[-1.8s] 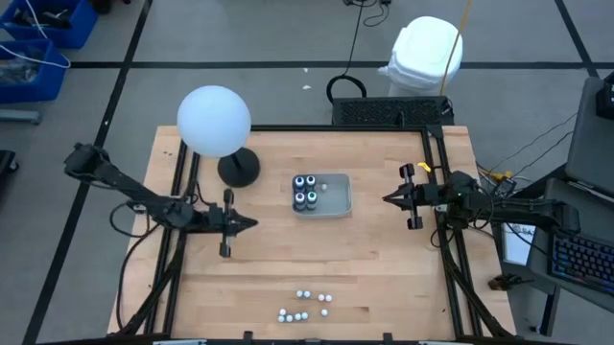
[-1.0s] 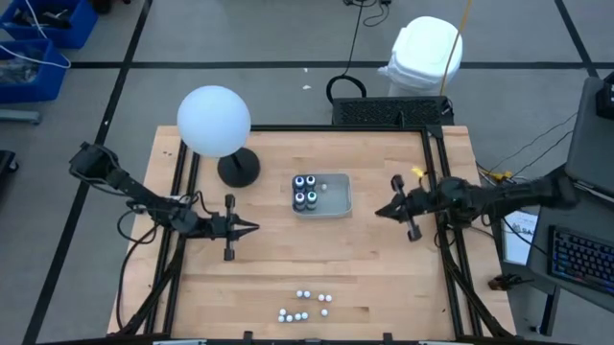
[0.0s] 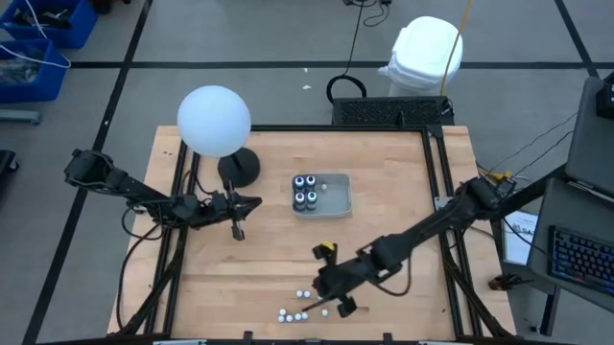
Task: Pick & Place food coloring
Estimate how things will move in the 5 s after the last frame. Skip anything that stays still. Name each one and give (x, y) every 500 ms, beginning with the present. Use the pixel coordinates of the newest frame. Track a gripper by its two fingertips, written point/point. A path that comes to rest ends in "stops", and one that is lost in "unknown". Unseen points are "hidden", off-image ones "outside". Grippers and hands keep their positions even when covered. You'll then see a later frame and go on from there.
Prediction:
small white cap: hidden hidden hidden hidden (328, 298) (328, 298) (328, 298) (328, 298) (328, 298) (327, 297) (339, 284)
robot's right gripper: (312, 286)/(312, 286) (315, 286)/(315, 286) (329, 306)/(325, 299) (329, 307)/(323, 293) (330, 306)/(325, 293) (328, 305)/(323, 292) (327, 303)/(324, 290) (326, 301)/(324, 293) (326, 299)/(325, 296) (327, 299)/(326, 296) (333, 292)/(332, 288)

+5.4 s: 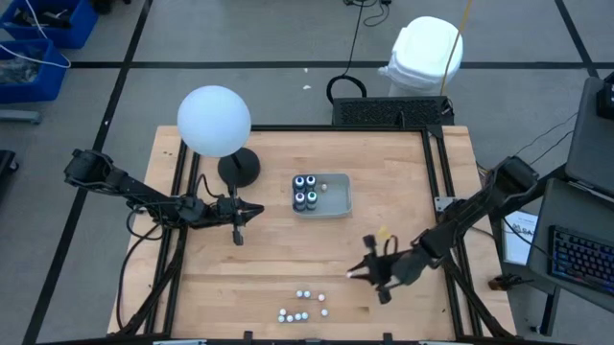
small white cap: (349, 274) (364, 251) (366, 245) (348, 222) (334, 198) (327, 194) (324, 194) hidden (320, 196) stops
robot's left gripper: (265, 207)/(265, 210) (265, 204)/(265, 207) (265, 204)/(265, 207) (265, 204)/(265, 207) (265, 205)/(265, 207) (265, 204)/(265, 207) (265, 204)/(265, 207) (265, 204)/(265, 207) (265, 205)/(265, 208) (271, 219)/(271, 219) (290, 219)/(290, 219)
robot's right gripper: (349, 276)/(348, 273) (363, 252)/(363, 249) (365, 247)/(365, 243) (345, 229)/(345, 226) (332, 198)/(333, 195) (326, 194)/(326, 191) (321, 195)/(322, 193) (321, 196)/(322, 193) (322, 194)/(324, 187) (349, 186)/(350, 184) (368, 188)/(368, 188)

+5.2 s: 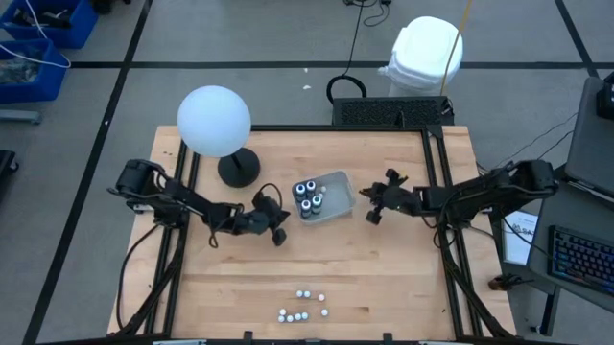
robot's left gripper: (291, 214)/(291, 214) (290, 210)/(290, 210) (290, 203)/(290, 204) (291, 202)/(291, 202) (290, 203)/(291, 203) (286, 207)/(286, 207) (281, 227)/(281, 227) (282, 232)/(283, 234) (285, 228)/(285, 229) (284, 238)/(284, 238) (291, 264)/(291, 264)
robot's right gripper: (362, 190)/(362, 190) (354, 198)/(354, 198) (349, 206)/(349, 206) (346, 211)/(346, 211) (346, 211)/(346, 211) (358, 208)/(358, 208) (363, 234)/(363, 234) (365, 254)/(364, 253) (375, 267)/(371, 259) (363, 257)/(361, 251) (378, 242)/(378, 241)

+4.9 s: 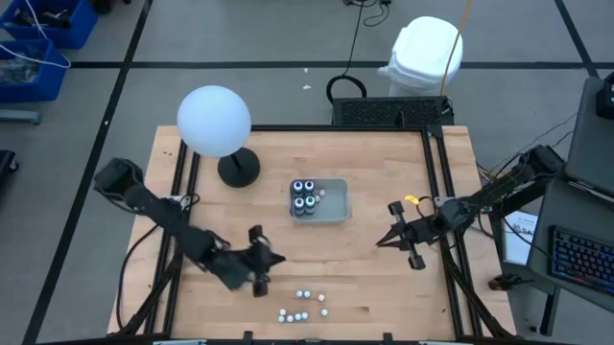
robot's left gripper: (287, 259)/(287, 259) (300, 290)/(300, 291) (302, 285)/(302, 289) (301, 288)/(301, 303) (302, 286)/(302, 304) (301, 285)/(301, 302) (301, 286)/(302, 299) (301, 290)/(301, 296) (301, 276)/(301, 280) (313, 245)/(313, 250) (332, 191)/(333, 195)
robot's right gripper: (376, 244)/(376, 244) (380, 237)/(380, 237) (384, 227)/(384, 227) (379, 221)/(379, 221) stops

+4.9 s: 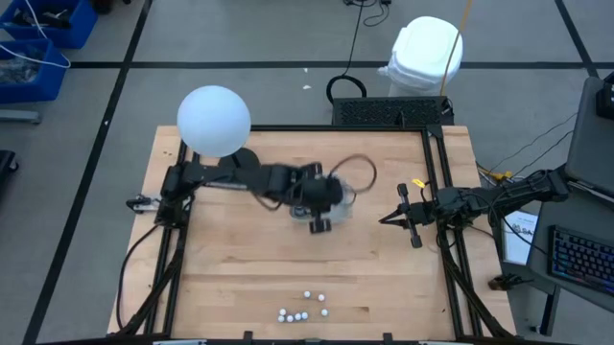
robot's left gripper: (331, 198)/(332, 202) (333, 190)/(333, 194) (336, 192)/(337, 196) (333, 191)/(334, 194) (331, 188)/(331, 191) (330, 185)/(331, 188) (332, 183)/(333, 190) (334, 180)/(336, 188) (320, 220)/(320, 223) (297, 230)/(297, 230) (300, 221)/(300, 222)

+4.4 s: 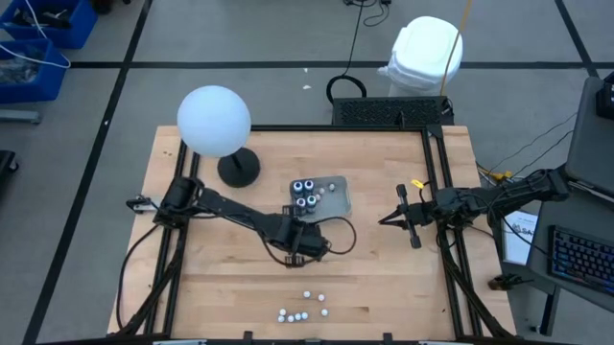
robot's left gripper: (300, 232)/(300, 233) (300, 223)/(300, 223) (300, 223)/(300, 223) (290, 266)/(290, 267) (290, 256)/(290, 257) (296, 267)/(296, 268) (298, 259)/(299, 262) (298, 256)/(299, 258) (302, 277)/(302, 277) (308, 280)/(307, 293) (308, 284)/(307, 300)

